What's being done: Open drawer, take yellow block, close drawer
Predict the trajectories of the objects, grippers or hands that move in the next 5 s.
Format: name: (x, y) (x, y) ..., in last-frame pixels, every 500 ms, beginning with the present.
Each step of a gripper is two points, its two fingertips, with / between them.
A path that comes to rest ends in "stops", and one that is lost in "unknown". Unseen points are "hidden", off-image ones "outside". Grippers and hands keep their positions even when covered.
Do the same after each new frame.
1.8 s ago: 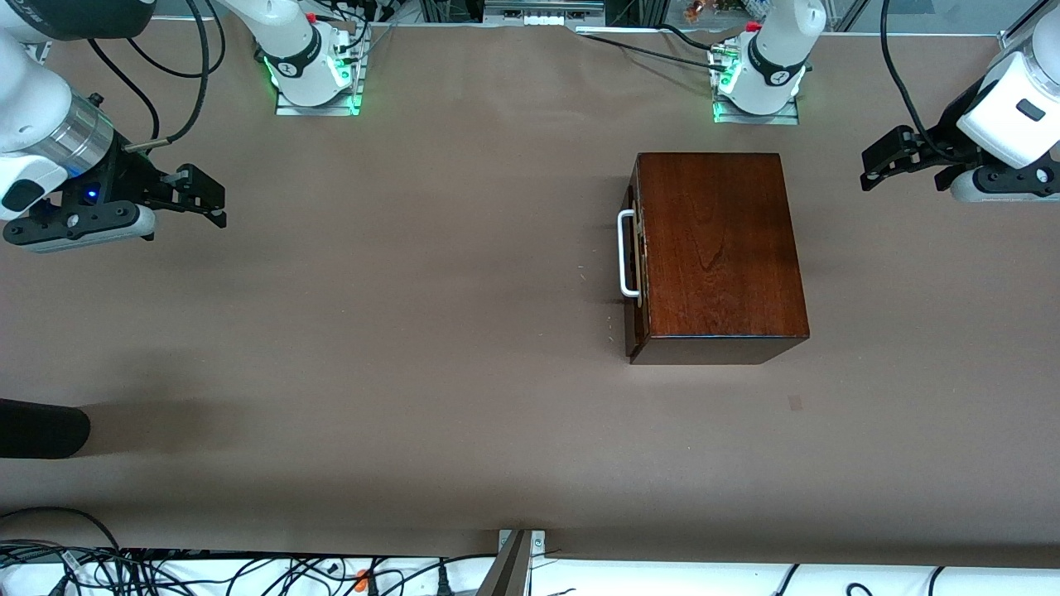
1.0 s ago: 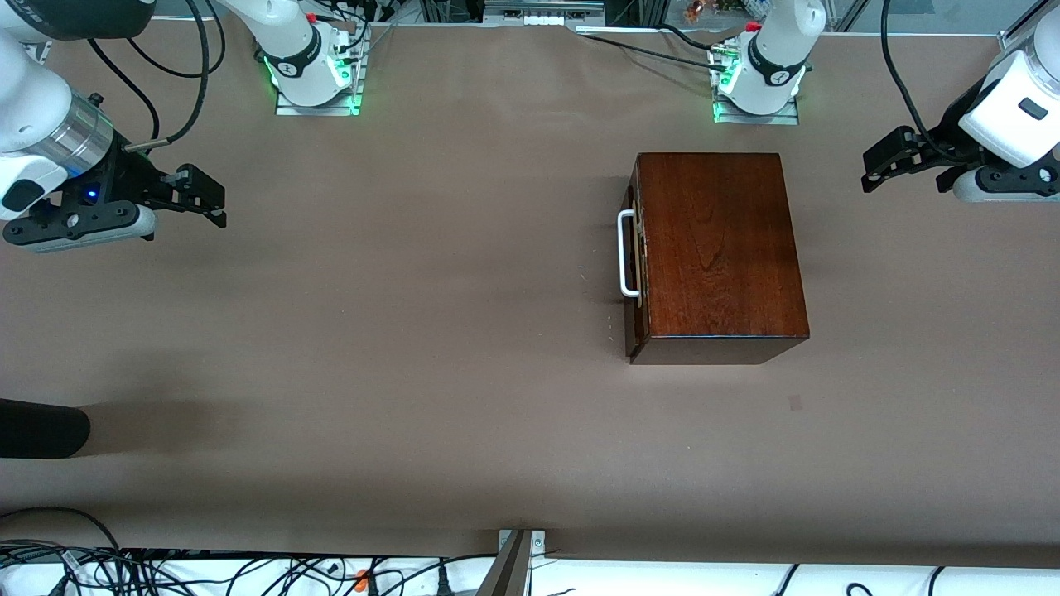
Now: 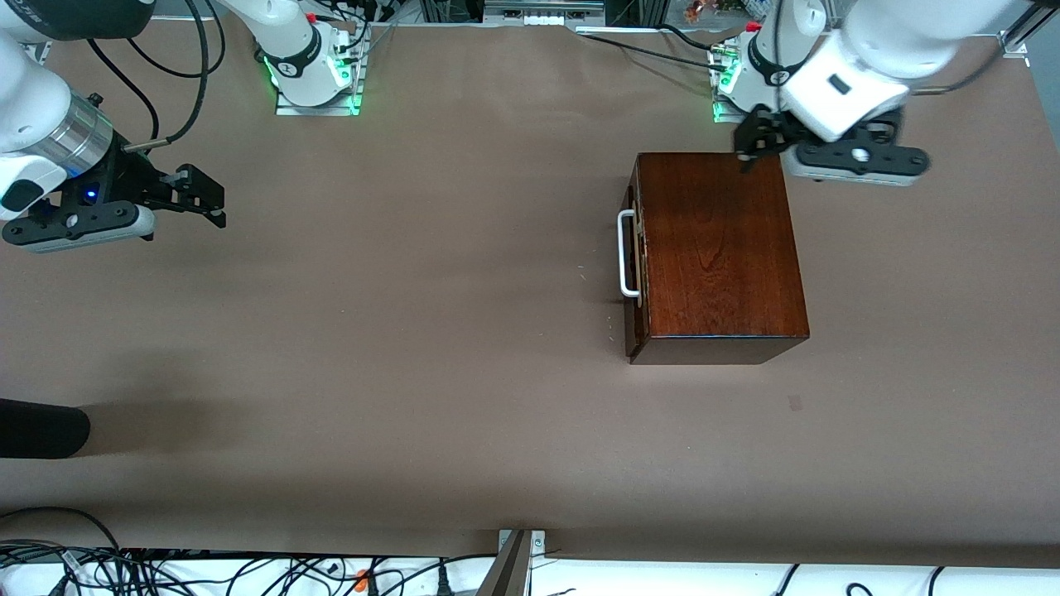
wooden drawer with white handle: (701, 253) (701, 253) (701, 253) (701, 253) (701, 253) (701, 253) (692, 253) (676, 253) (660, 254) (642, 256) (625, 257)
yellow block: hidden hidden hidden hidden hidden hidden hidden (636, 243) (627, 244) (608, 246) (591, 248)
robot's left gripper: (744, 166)/(813, 173) (621, 160)/(684, 157) (573, 206)/(630, 202) (576, 242)/(626, 240) (582, 256)/(629, 252) (578, 258)/(623, 253) (570, 258)/(616, 252) (557, 257)/(602, 252) (539, 257)/(584, 252) (517, 259)/(562, 254) (501, 261)/(546, 256)

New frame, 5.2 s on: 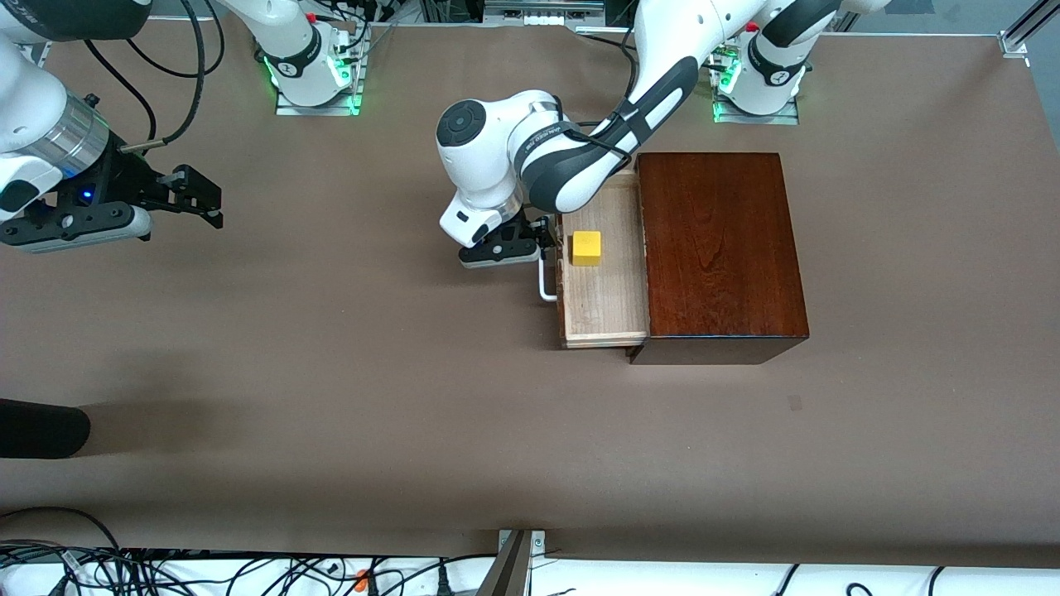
robot's left gripper: (494, 259)/(539, 254) (483, 256)/(532, 250) (599, 242)/(661, 234) (748, 248)/(814, 242) (860, 229)/(928, 230) (874, 200)/(944, 204) (878, 198)/(948, 202) (886, 198)/(959, 204) (895, 198)/(970, 203) (891, 198)/(966, 204) (886, 198)/(960, 205)
robot's right gripper: (151, 235)/(218, 223) (151, 235)/(218, 224) (154, 237)/(220, 226) (253, 242)/(309, 216) (459, 223)/(491, 178) (556, 233)/(564, 188) (578, 251)/(577, 208) (583, 264)/(581, 222) (583, 268)/(583, 229) (587, 263)/(588, 238) (579, 256)/(583, 230)

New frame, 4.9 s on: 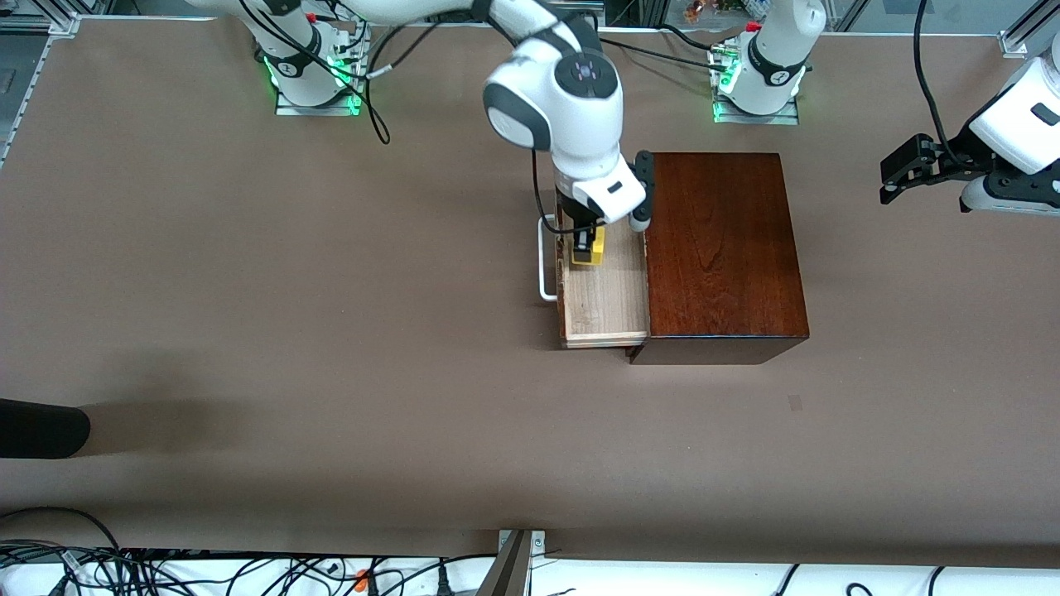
wooden drawer with white handle: (619, 257) (619, 257) (619, 257) (619, 257) (619, 257) (619, 257) (619, 257) (621, 257) (639, 257) (653, 257) (654, 257)
yellow block: (588, 245) (489, 267) (352, 305) (299, 333) (305, 347) stops
robot's left gripper: (886, 197)/(960, 204) (879, 199)/(953, 207) (737, 191)/(801, 216) (600, 165)/(637, 211) (551, 192)/(549, 243) (538, 222)/(526, 267) (539, 228)/(528, 272) (551, 222)/(542, 267) (576, 227)/(570, 273) (587, 235)/(584, 282) (588, 235)/(585, 282)
robot's right gripper: (584, 258)/(587, 232) (468, 286)/(485, 257) (304, 309)/(332, 285) (272, 338)/(300, 326) (291, 353)/(317, 348) (293, 353)/(319, 350) (263, 343)/(310, 337) (195, 259)/(253, 251) (175, 233)/(236, 223) stops

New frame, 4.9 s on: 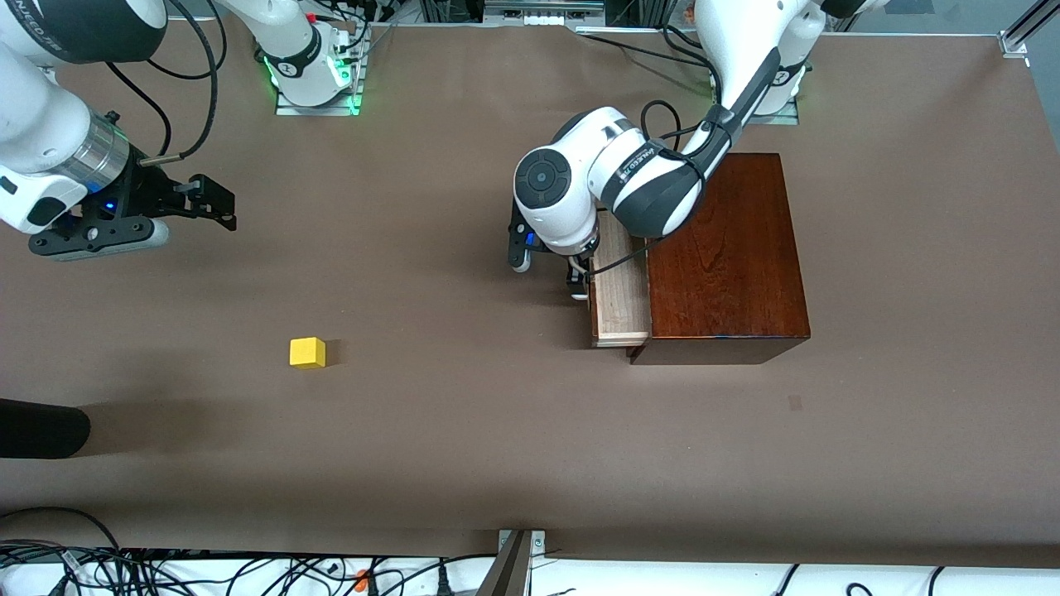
wooden drawer with white handle: (653, 257) (658, 257) (686, 254) (701, 253) stops
robot's left gripper: (588, 235)/(584, 282) (590, 235)/(591, 282) (629, 240)/(639, 287) (628, 240)/(640, 286) (580, 213)/(605, 253) (583, 188)/(629, 219) (674, 168)/(742, 190) (789, 171)/(866, 183) (856, 168)/(929, 171) (871, 176)/(942, 177) (872, 170)/(943, 172)

